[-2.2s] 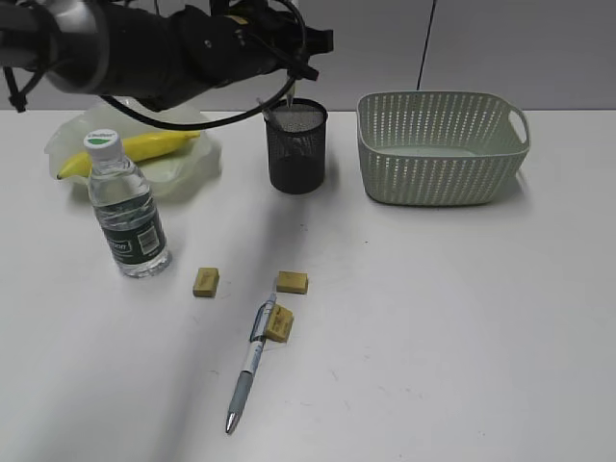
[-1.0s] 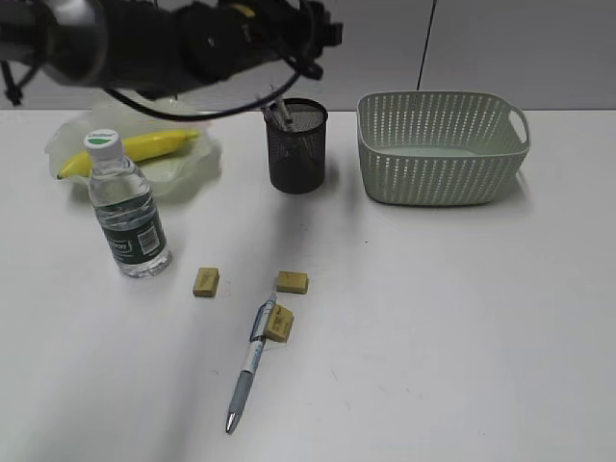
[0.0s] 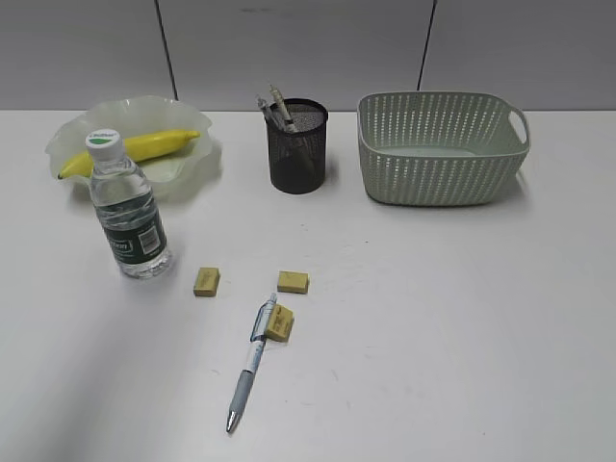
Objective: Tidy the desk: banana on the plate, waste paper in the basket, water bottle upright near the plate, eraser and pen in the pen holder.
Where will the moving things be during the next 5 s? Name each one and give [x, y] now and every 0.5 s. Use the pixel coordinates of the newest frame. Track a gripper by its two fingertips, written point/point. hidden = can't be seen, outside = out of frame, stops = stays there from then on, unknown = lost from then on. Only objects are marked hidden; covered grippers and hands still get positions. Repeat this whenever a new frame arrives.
blue-grey pen: [251, 363] [251, 363] [251, 363] [251, 363] [251, 363] [251, 363] [250, 346] [256, 235] [271, 72] [297, 42] [297, 105]
robot's right gripper: outside outside [604, 243]/outside [301, 253]/[337, 242] [220, 333]/[269, 331] [230, 367]/[278, 367] [237, 380]/[256, 380] [207, 244]/[218, 244] [285, 78]/[295, 77] [291, 51]/[300, 51] [291, 100]/[299, 98]

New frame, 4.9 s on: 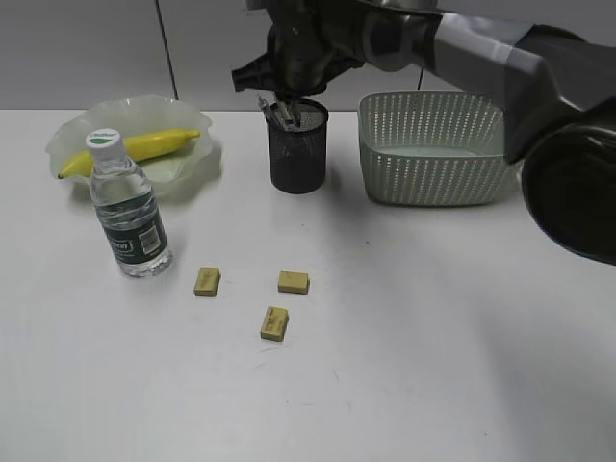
blue-grey pen: [296, 101] [302, 123] [305, 128] stops
robot's left gripper: outside outside outside outside outside outside outside [66, 250]/[105, 259] [200, 225]/[235, 228] [198, 248]/[235, 254] [195, 279]/[230, 286]
robot's right gripper: [290, 93]/[298, 92] [277, 105]/[315, 98] [316, 85]/[361, 68] [344, 93]/[377, 81] [557, 228]/[597, 206] outside outside stops

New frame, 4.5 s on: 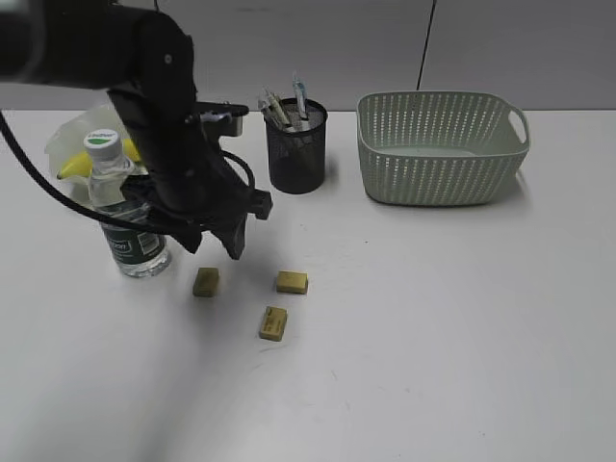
yellow eraser: [206, 282] [213, 278] [219, 274] [236, 245] [296, 112] [295, 81] hidden hidden hidden hidden hidden
robot's left gripper: [199, 246]/[235, 251] [194, 280]/[230, 286] [201, 279]/[220, 283] [233, 253]/[247, 258] [290, 109]/[305, 111] [293, 63]/[307, 64] [295, 108]/[308, 108] [283, 84]/[315, 85] outside outside outside

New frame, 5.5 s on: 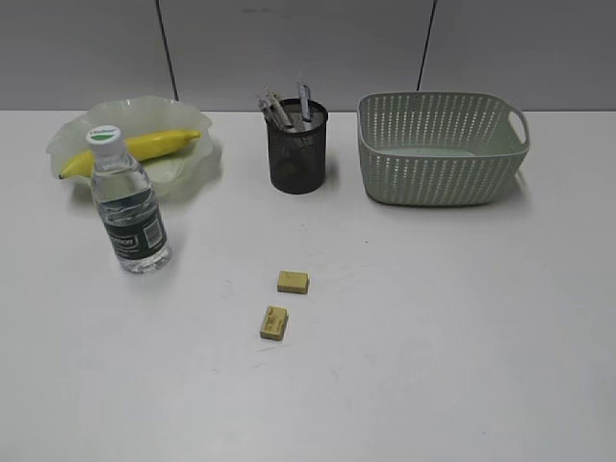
yellow eraser: [274, 323] [274, 323] [274, 323] [274, 323] [274, 323] [267, 303] [267, 182] [277, 109] [289, 114] hidden hidden
robot's right gripper: outside [400, 144]/[428, 128] [289, 239]/[314, 224] [242, 323]/[288, 312] [257, 329]/[301, 325] [261, 329]/[281, 328] [249, 171]/[268, 168] [288, 81]/[305, 81] [281, 108]/[299, 107] [287, 102]/[322, 98] [299, 9]/[341, 1]

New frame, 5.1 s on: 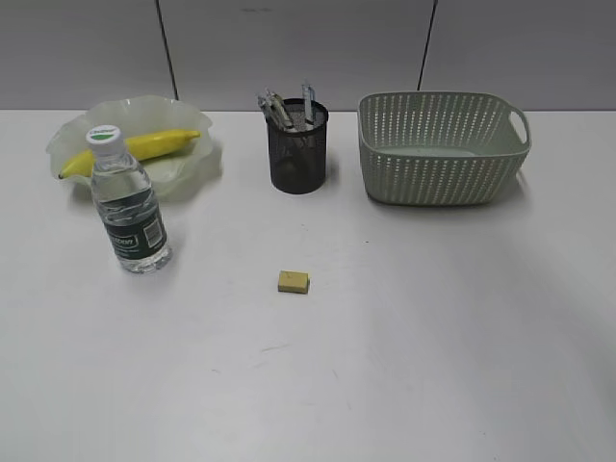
yellow eraser: [293, 282] [293, 282] [293, 282] [293, 282] [293, 282] [293, 282] [293, 282] [292, 282] [291, 284] [306, 223] [313, 109]
robot's left gripper: outside outside outside outside [16, 197]/[49, 201] [237, 206]/[268, 205] [272, 252]/[310, 251] [279, 270]/[316, 274] [274, 285]/[310, 290] [291, 254]/[314, 258] [313, 83]/[336, 85]
robot's right gripper: outside [453, 65]/[507, 49] outside outside stops

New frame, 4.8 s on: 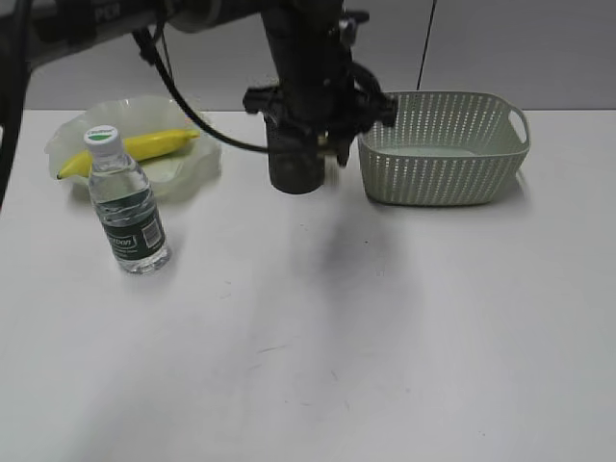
yellow eraser: [326, 146] [294, 56] hidden hidden hidden hidden hidden hidden hidden hidden hidden
robot's left gripper: [317, 157]/[341, 159] [283, 66]/[306, 67] [293, 111]/[313, 110] [291, 111]/[318, 109] [281, 64]/[311, 60] outside [122, 22]/[170, 36] outside outside stops

